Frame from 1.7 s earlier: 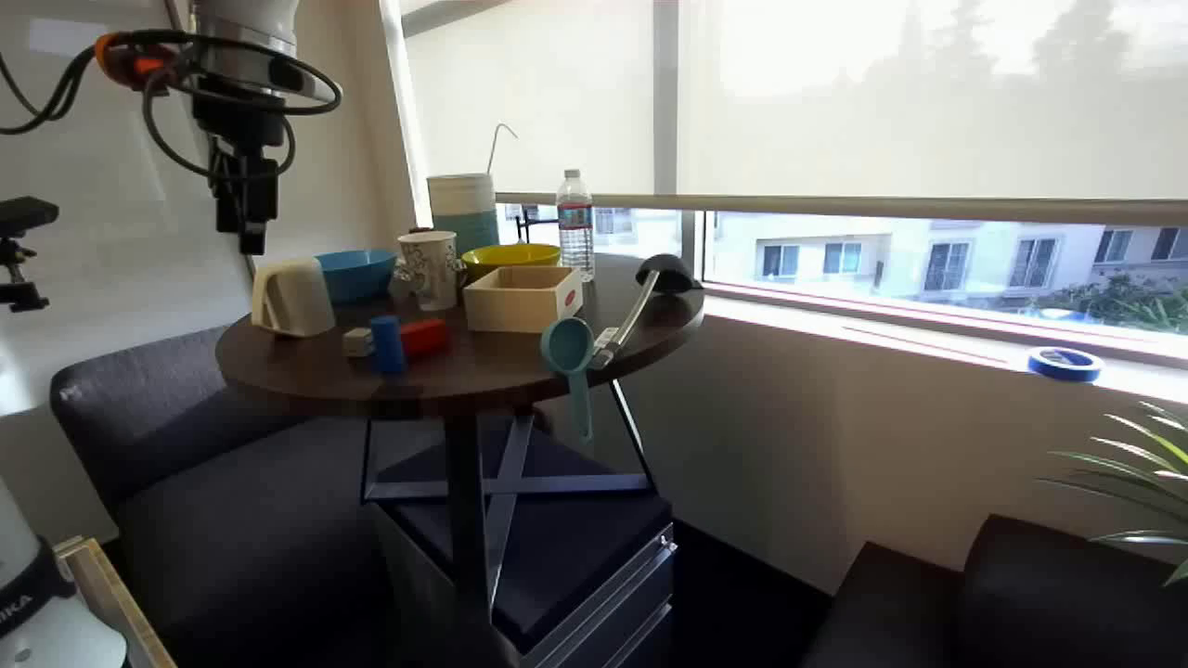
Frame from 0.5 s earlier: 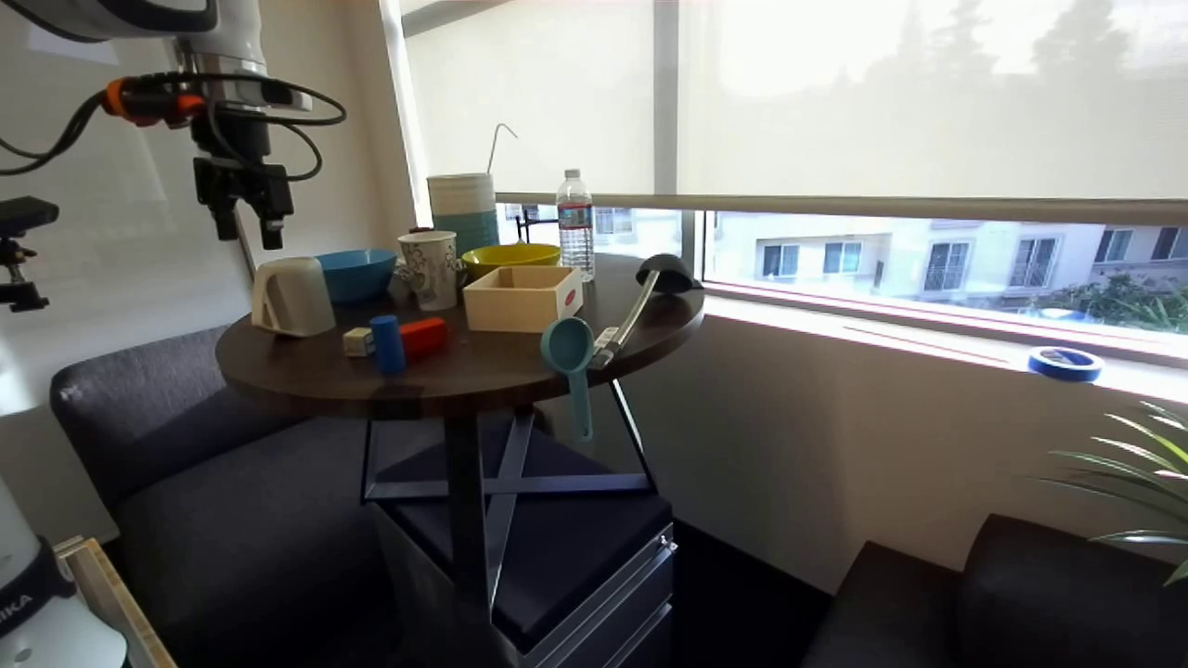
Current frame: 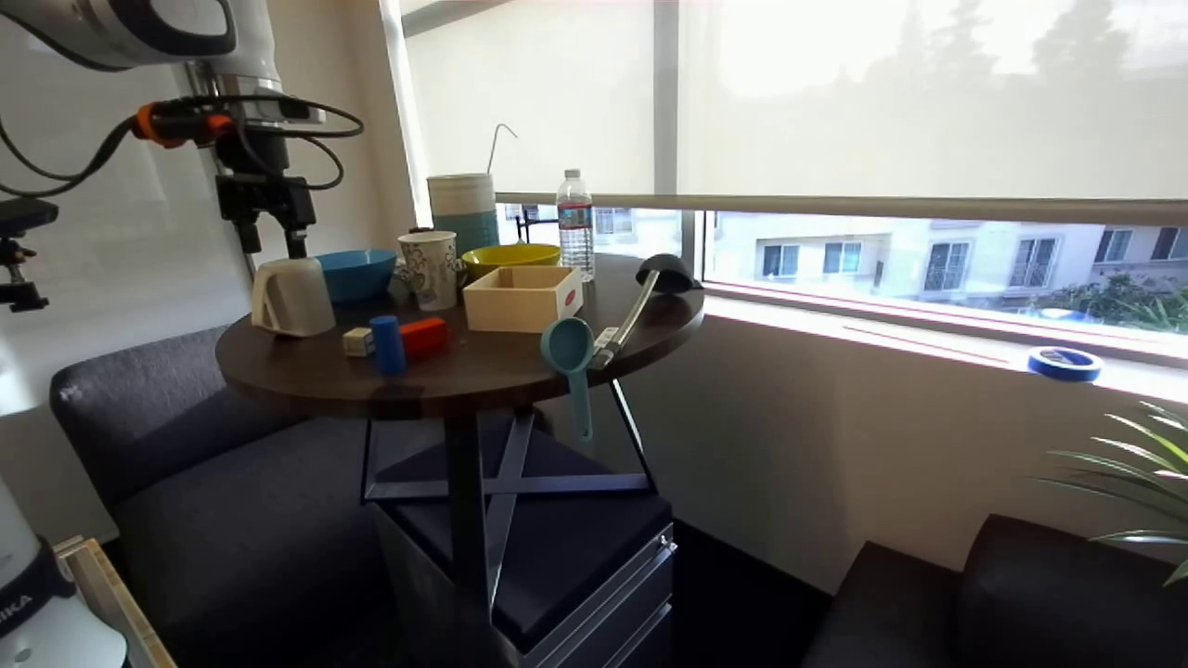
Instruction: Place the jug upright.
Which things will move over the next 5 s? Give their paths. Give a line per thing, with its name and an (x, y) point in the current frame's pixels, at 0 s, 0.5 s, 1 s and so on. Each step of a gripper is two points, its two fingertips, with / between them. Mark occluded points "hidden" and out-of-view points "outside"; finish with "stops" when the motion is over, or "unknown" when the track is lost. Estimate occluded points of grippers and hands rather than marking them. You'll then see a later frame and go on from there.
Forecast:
gripper: (298, 257)/(257, 252) (318, 266)/(278, 261) (325, 276)/(285, 268) (329, 271)/(289, 261) (328, 269)/(288, 260) (320, 262)/(279, 254) (315, 266)/(274, 258) (316, 271)/(276, 263) (324, 274)/(284, 266) (328, 275)/(293, 268) (335, 275)/(299, 265)

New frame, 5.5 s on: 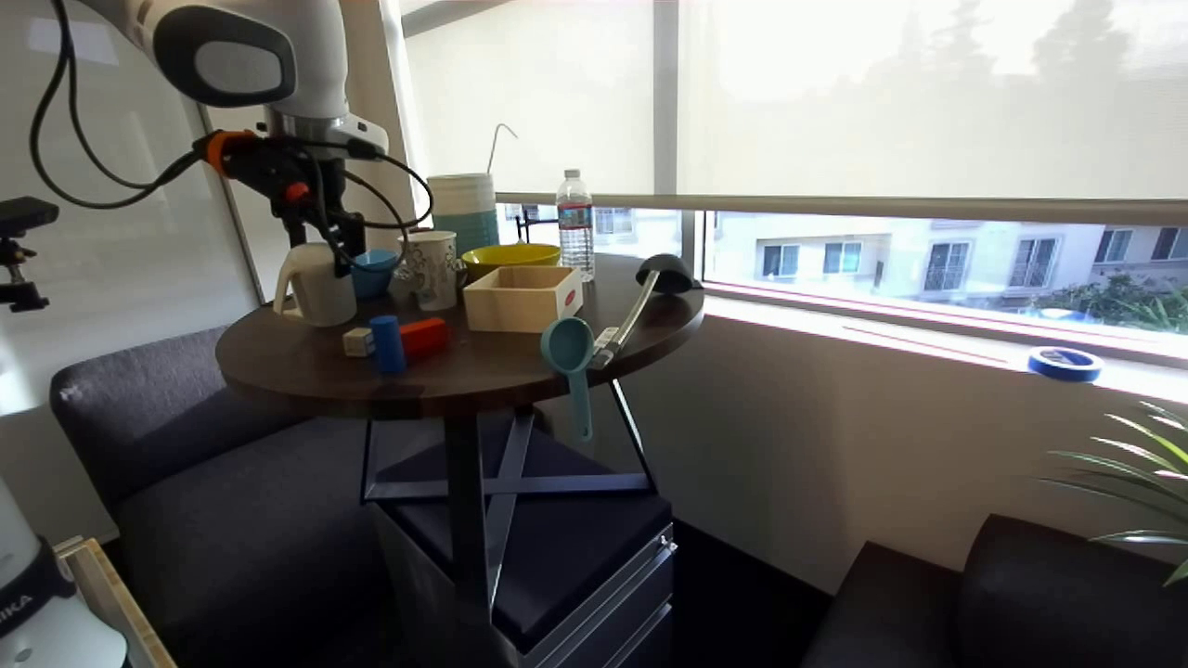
white plastic jug: (317, 286) (319, 284) (325, 280) (334, 272) (340, 271) (343, 276) (344, 282) (331, 295) stops
blue cylinder block: (386, 343) (398, 342) (423, 340) (430, 340) (433, 340) (436, 343) (438, 345) (446, 345) stops
gripper: (342, 275)/(302, 252) (341, 282)/(301, 251) (346, 281)/(308, 246) (352, 276)/(318, 238) (353, 273)/(319, 234) (357, 283)/(326, 243) (361, 289)/(329, 248) (366, 290)/(332, 246) (367, 292)/(332, 251) (343, 270)/(311, 246) (314, 246)/(287, 242)

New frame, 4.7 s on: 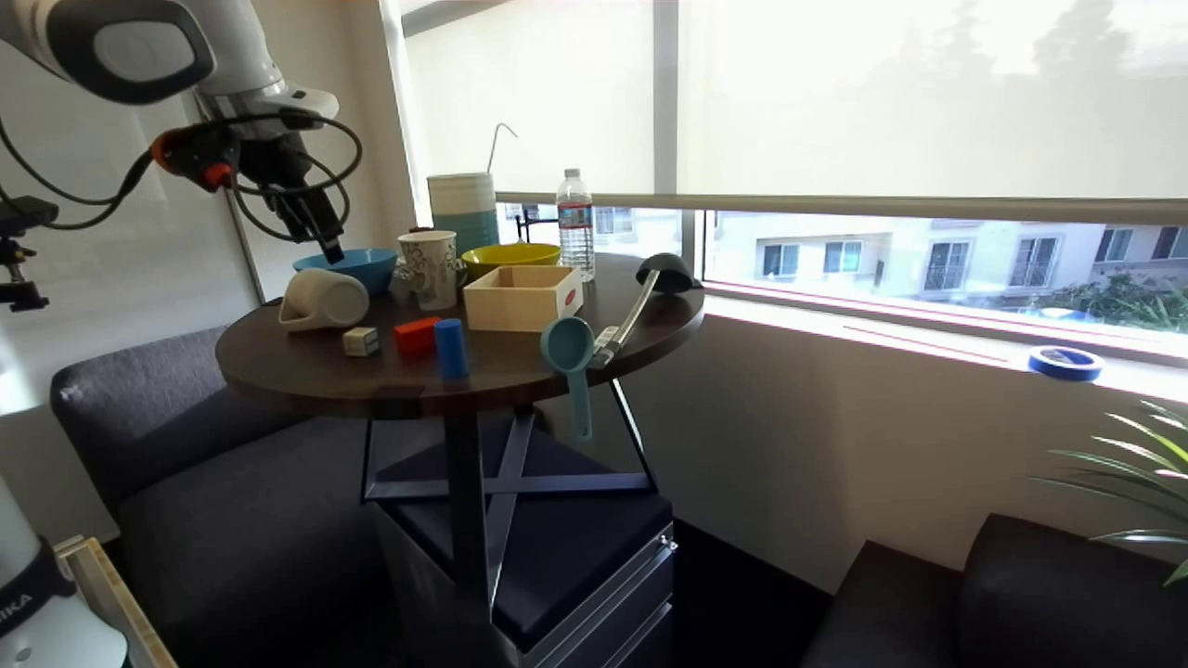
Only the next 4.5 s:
gripper: (335, 260)/(304, 242) (307, 247)/(281, 248) (315, 254)/(288, 264) (317, 258)/(293, 270) (319, 266)/(296, 277) (325, 273)/(308, 283) (333, 270)/(319, 278) (341, 266)/(339, 267) (341, 270)/(340, 270) (340, 257)/(330, 257)

